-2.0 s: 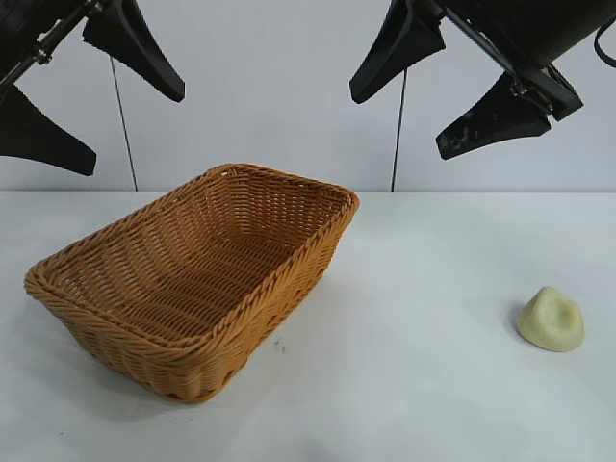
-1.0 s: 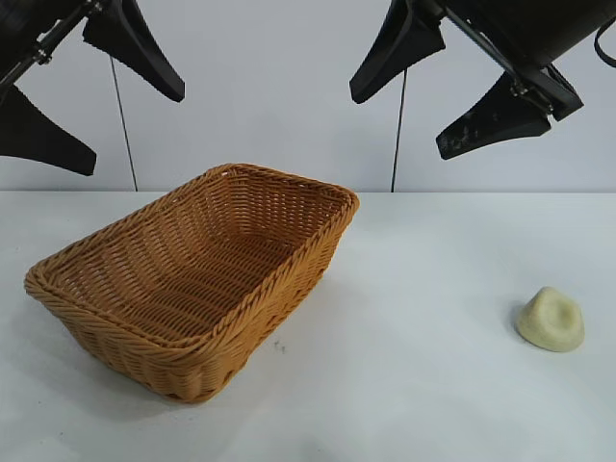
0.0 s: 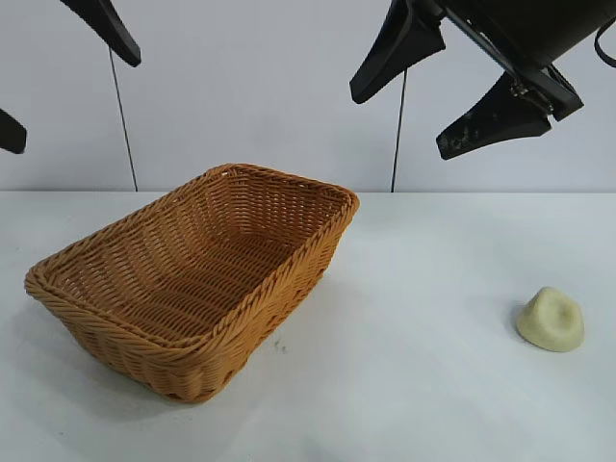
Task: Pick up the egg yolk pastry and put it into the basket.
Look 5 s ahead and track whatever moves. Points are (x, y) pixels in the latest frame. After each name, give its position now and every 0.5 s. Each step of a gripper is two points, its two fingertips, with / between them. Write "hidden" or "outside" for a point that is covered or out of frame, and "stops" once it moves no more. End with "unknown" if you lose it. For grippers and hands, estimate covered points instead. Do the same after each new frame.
brown wicker basket: (195, 277) (195, 277) (195, 277) (195, 277) (201, 279) (233, 287) (231, 250) (255, 247) (271, 260) (270, 282) (269, 286)
robot's left gripper: (35, 126)/(116, 69) outside/(80, 170) (32, 293)/(112, 228) (58, 347)/(129, 287) (76, 387)/(133, 341) (98, 375)/(112, 363) (88, 303)/(103, 294) (115, 261)/(129, 256) (138, 255)/(151, 253) (141, 289)/(154, 287) (126, 297)/(170, 289)

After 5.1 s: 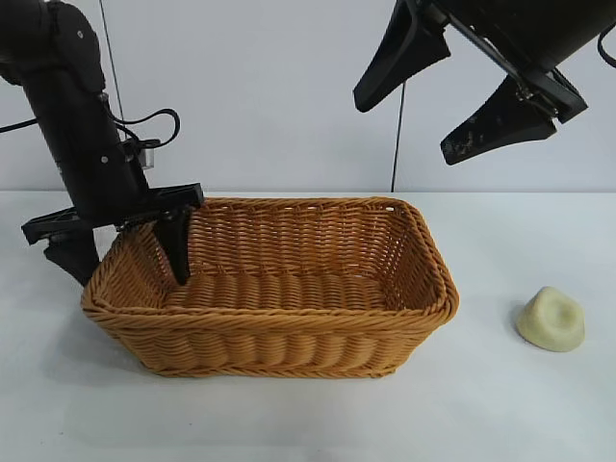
robot's left gripper: (119, 299)/(175, 289) (114, 202)/(177, 191) (68, 160)/(131, 154) outside/(38, 148) outside outside stops
robot's right gripper: (380, 122)/(434, 157) (380, 123)/(434, 158) (380, 123)/(434, 158) (380, 124)/(434, 159) (380, 124)/(434, 159) (380, 124)/(434, 159) (380, 124)/(434, 159) (380, 124)/(434, 159) (429, 156)/(490, 176) (533, 176)/(603, 181) (527, 257)/(592, 261)

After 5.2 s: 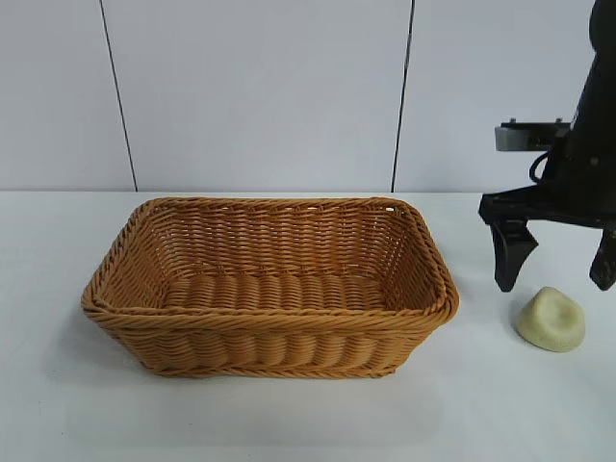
pale yellow egg yolk pastry: (551, 320) (553, 287) (556, 223) (535, 156) (410, 169) (282, 218) (272, 281) (272, 292) (272, 302) stops
robot's right gripper: (526, 294)/(589, 295) (526, 341)/(578, 341) (554, 298)/(566, 298) (541, 173)/(552, 173) (381, 152)/(392, 151) (275, 223)/(286, 221) (268, 310)/(281, 306) (249, 252)/(304, 238) (312, 158)/(364, 150) (488, 139)/(542, 138) (526, 141)/(581, 142)

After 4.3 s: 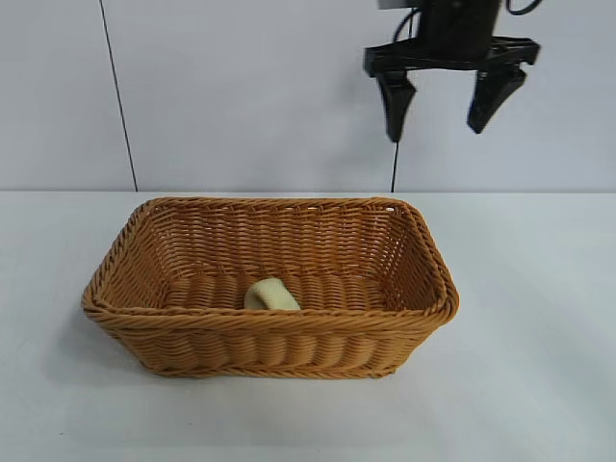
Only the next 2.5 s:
robot's right gripper: (405, 145)/(457, 140) (530, 139)/(586, 138) (550, 170)/(609, 170) outside outside outside

